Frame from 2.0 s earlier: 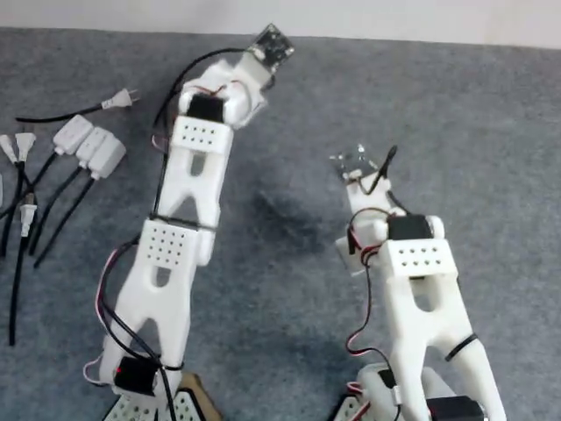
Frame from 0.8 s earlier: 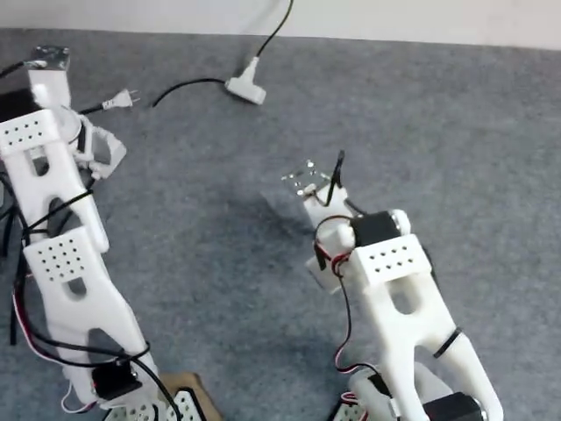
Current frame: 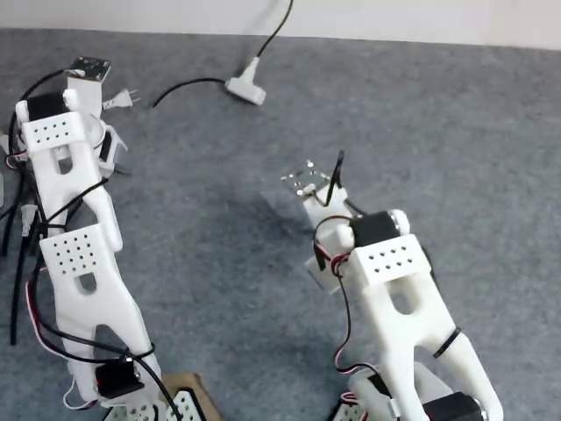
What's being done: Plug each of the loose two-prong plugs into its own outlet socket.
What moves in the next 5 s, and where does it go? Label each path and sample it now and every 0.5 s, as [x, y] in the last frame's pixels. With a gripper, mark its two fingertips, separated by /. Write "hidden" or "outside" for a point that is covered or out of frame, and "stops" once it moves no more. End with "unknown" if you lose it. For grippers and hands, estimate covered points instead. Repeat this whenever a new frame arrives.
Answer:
white outlet socket with black cord: [89, 184] [96, 184] [100, 183] [100, 182] [101, 181] [102, 180] [125, 184] [163, 193] [195, 218] [217, 266] [222, 284]
left gripper: [129, 174]/[93, 158] [138, 187]/[106, 170] [149, 170]/[119, 153] [138, 166]/[110, 149] [124, 172]/[100, 153] [127, 178]/[99, 159] [152, 184]/[125, 166] [185, 191]/[168, 174] [215, 216]/[203, 200] [241, 270]/[230, 253] [221, 260]/[203, 239]
right gripper: [340, 274]/[352, 258] [340, 274]/[352, 258] [340, 274]/[352, 258] [340, 274]/[352, 258] [340, 274]/[352, 258] [340, 275]/[352, 259] [340, 280]/[352, 264] [339, 286]/[351, 269] [348, 289]/[360, 271] [371, 287]/[385, 271] [373, 287]/[386, 271]

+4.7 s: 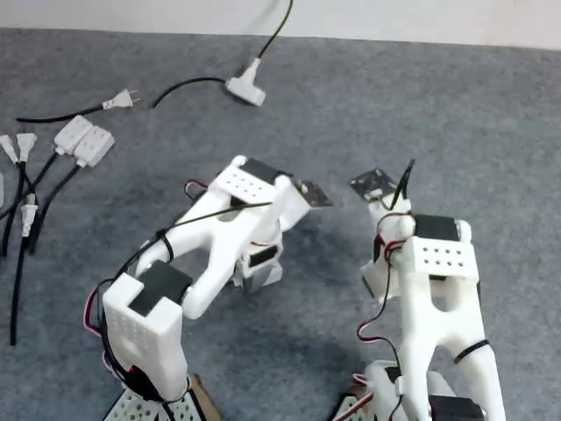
white outlet socket with black cord: [226, 286] [220, 283] stops
white two-prong plug with black cord: [20, 259] [20, 259] [20, 259] [20, 259] [20, 259] [18, 260] hidden [58, 225] hidden hidden [46, 226]
white outlet socket with black cord: [76, 169] [76, 169] [76, 169] [76, 169] [76, 169] [78, 168] [80, 169] [88, 170] stops
white outlet socket with black cord: [54, 156] [54, 156] hidden [54, 156] [54, 156] [55, 156] [57, 154] [61, 140] [54, 129] [49, 121] [50, 120]
white two-prong plug with black cord: [18, 182] [18, 182] hidden [18, 182] [18, 182] [18, 182] [18, 182] hidden hidden [39, 181] [39, 181]
white two-prong plug with black cord: [21, 171] [21, 171] hidden hidden [21, 171] [21, 171] hidden hidden hidden hidden [51, 170]
left gripper: [251, 291]/[240, 274] [202, 240]/[178, 217] [95, 180]/[61, 167] [65, 221]/[28, 214] [35, 225]/[12, 225] [37, 220]/[16, 219] [45, 208]/[31, 204] [79, 179]/[65, 172] [54, 179]/[39, 174] [47, 176]/[28, 173] [58, 173]/[37, 170]
right gripper: [380, 286]/[394, 270] [367, 288]/[380, 271] [351, 293]/[363, 275] [345, 295]/[358, 277] stops

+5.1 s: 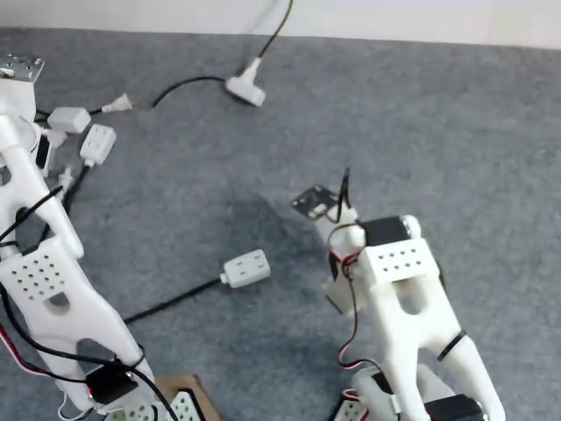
white two-prong plug with black cord: [48, 221] [50, 222] [50, 222] [51, 219] hidden [210, 219] [283, 238] [325, 239] [332, 240] stops
left gripper: [58, 174]/[37, 170] [70, 198]/[49, 191] [68, 203]/[51, 196] [67, 200]/[56, 195] [117, 170]/[107, 165] [249, 195]/[241, 186] [318, 227]/[313, 217] [344, 236]/[339, 226] [335, 220]/[324, 202] [246, 183]/[224, 168] [141, 180]/[111, 168]
right gripper: [346, 298]/[359, 281] [346, 298]/[359, 281] [346, 302]/[359, 284] [346, 302]/[359, 284] [346, 302]/[359, 284] [435, 284]/[452, 275] [436, 285]/[454, 276] [437, 285]/[454, 276] [421, 284]/[438, 274] [390, 280]/[407, 262] [355, 269]/[373, 244]

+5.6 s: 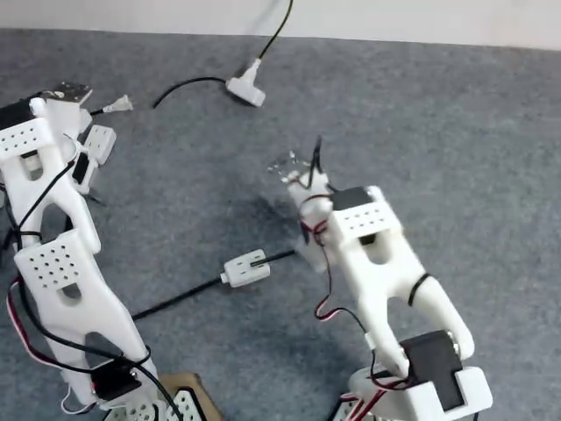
left gripper: [105, 204]/[70, 186] [104, 202]/[70, 184] [102, 199]/[69, 182] [101, 196]/[68, 181] [100, 196]/[67, 181] [99, 196]/[67, 181] stops
right gripper: [317, 261]/[340, 239] [307, 264]/[334, 244] [297, 268]/[328, 249] [290, 272]/[322, 253] [294, 278]/[318, 257] [295, 280]/[316, 259] [290, 273]/[319, 258] [293, 282]/[314, 261] [284, 265]/[315, 251] [277, 254]/[306, 259] [282, 259]/[311, 261]

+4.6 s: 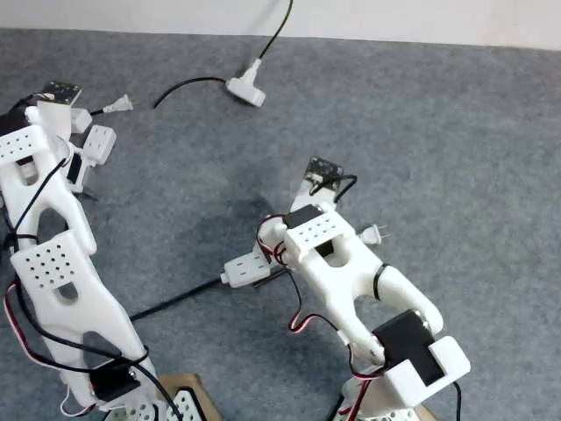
white outlet socket with black cord: [216, 282] [211, 278] [209, 275] [209, 275] [209, 275] [209, 275] [207, 274] [204, 272] stops
white two-prong plug with black cord: [333, 251] [327, 249] [322, 245] [320, 244] [320, 244] [320, 244] [316, 242] [307, 236] [300, 231] stops
right gripper: [275, 253]/[303, 261] [286, 262]/[315, 261] [298, 252]/[329, 249] [283, 240]/[309, 252] [273, 235]/[291, 260] [283, 230]/[300, 258] [284, 234]/[301, 259] [284, 237]/[300, 257] [282, 238]/[298, 256] [274, 235]/[291, 253] [266, 232]/[283, 251]

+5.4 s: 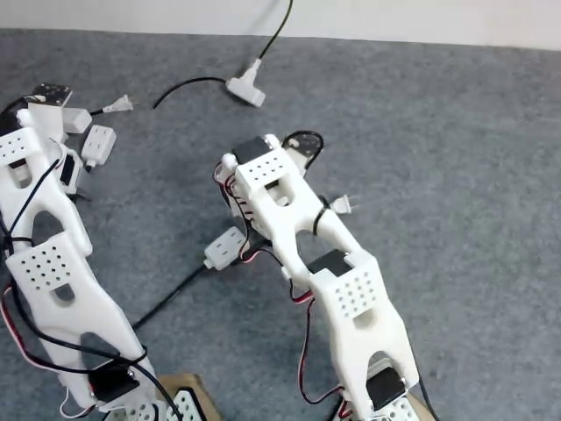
white two-prong plug with black cord: [302, 226] [302, 226] [302, 230] [302, 235] hidden [316, 287] [321, 288] [324, 289] [323, 292] [322, 295] [321, 298]
left gripper: [91, 200]/[60, 186] [87, 201]/[56, 188] [84, 203]/[53, 190] [86, 202]/[54, 190] [95, 200]/[64, 186] [115, 197]/[83, 180] [111, 197]/[79, 179] [101, 201]/[70, 183] [97, 203]/[66, 184] stops
right gripper: [259, 230]/[277, 249] [261, 232]/[278, 250] [266, 242]/[280, 254] [288, 267]/[297, 268] [325, 292]/[335, 282] [353, 299]/[364, 281] [319, 289]/[330, 271] [303, 287]/[311, 270] [302, 286]/[309, 271] stops

